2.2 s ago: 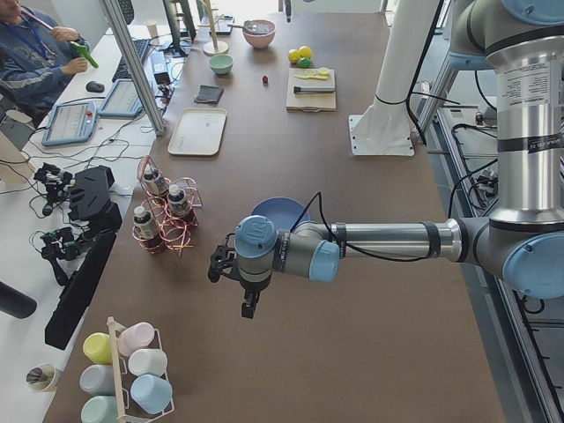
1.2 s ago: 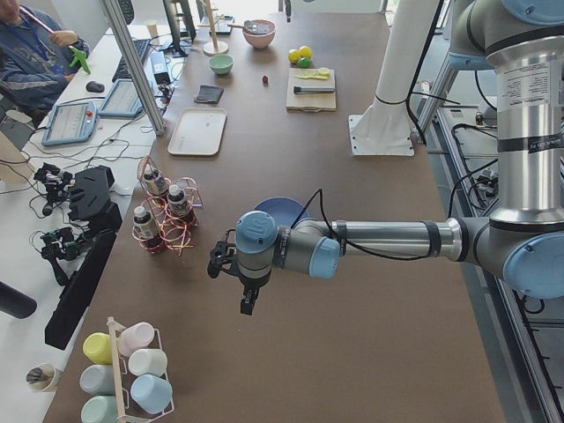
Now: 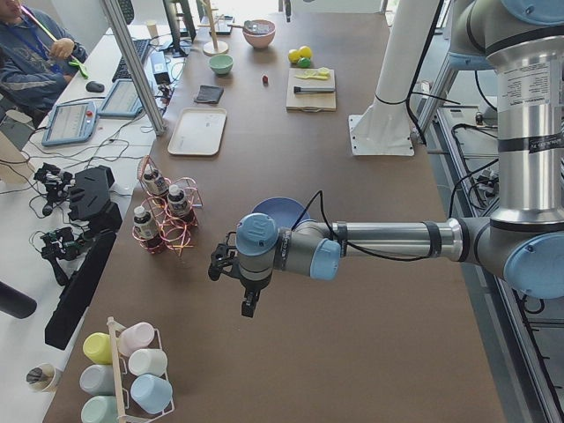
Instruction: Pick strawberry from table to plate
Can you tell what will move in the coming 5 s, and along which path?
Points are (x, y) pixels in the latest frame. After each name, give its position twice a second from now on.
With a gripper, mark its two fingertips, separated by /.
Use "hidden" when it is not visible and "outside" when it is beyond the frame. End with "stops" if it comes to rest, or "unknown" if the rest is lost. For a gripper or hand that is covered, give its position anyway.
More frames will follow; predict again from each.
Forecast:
blue plate: (280, 223) (280, 223) (280, 223) (280, 223) (280, 223) (280, 223) (280, 223) (281, 222) (284, 220) (282, 212) (263, 174)
robot's left gripper: (250, 310)/(259, 280) (240, 298)/(251, 269) (223, 282)/(237, 254) (210, 254)/(228, 230) (226, 249)/(240, 226) (246, 251)/(256, 229) (257, 255)/(267, 232) (263, 256)/(273, 236) (271, 250)/(273, 244) (270, 241)/(270, 240) (250, 201)/(251, 200)
robot's right gripper: (288, 22)/(286, 15) (288, 22)/(286, 15) (287, 22)/(285, 15) (280, 19)/(277, 12) stops

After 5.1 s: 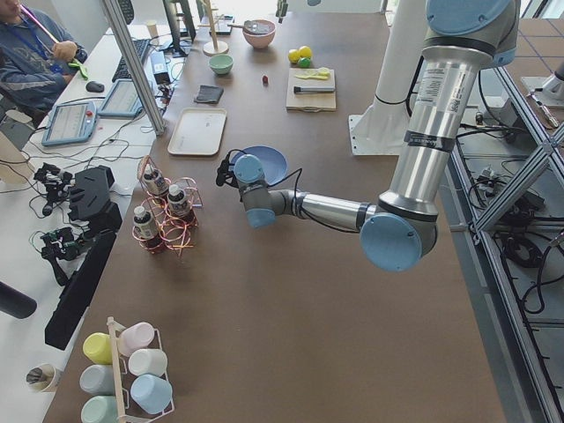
blue plate: (259, 167) (263, 147) (267, 129) stops
robot's left gripper: (248, 192)/(249, 191) (252, 162)/(253, 161) (259, 146)/(259, 145) (259, 150)/(260, 144) (245, 171)/(251, 152) (233, 216)/(244, 195) (226, 263)/(242, 239) (241, 325)/(257, 296) (240, 340)/(253, 309) stops
robot's right gripper: (279, 23)/(276, 17) (279, 23)/(276, 17) (279, 23)/(277, 17) (279, 24)/(277, 18) (278, 25)/(276, 19) (269, 38)/(268, 31) (262, 58)/(263, 52) (260, 72)/(261, 64) (263, 79)/(264, 71) (264, 83)/(265, 75) (263, 83)/(263, 78)

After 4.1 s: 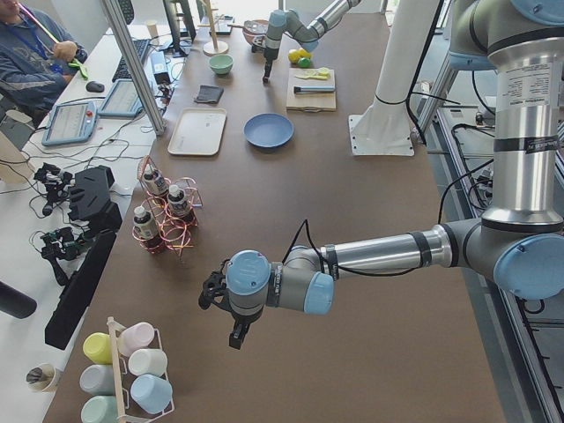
red strawberry: (265, 80) hidden hidden hidden hidden hidden hidden hidden hidden (273, 130) (273, 130)
robot's right gripper: (264, 81)/(265, 72) (264, 83)/(265, 75) (263, 82)/(263, 79) (257, 82)/(258, 79) (257, 101)/(259, 98) (267, 120)/(268, 117) (269, 129)/(270, 125) (269, 130)/(271, 126) (269, 130)/(271, 126) (268, 131)/(271, 122) (256, 115)/(261, 105)

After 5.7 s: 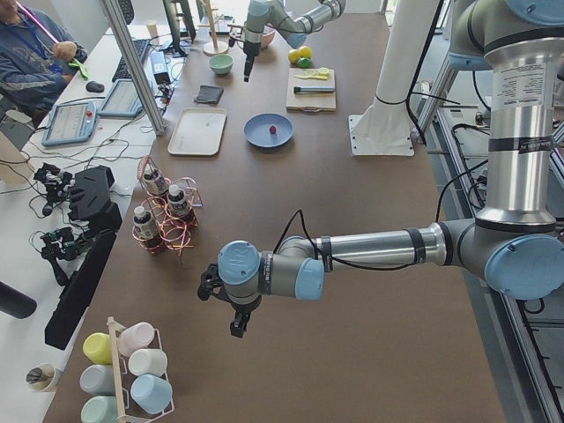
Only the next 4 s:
robot's left gripper: (242, 321)/(253, 290) (246, 302)/(256, 272) stops
robot's right gripper: (245, 73)/(247, 64) (251, 44)/(250, 34) (265, 20)/(263, 11) (277, 14)/(276, 6) (279, 15)/(279, 7) stops

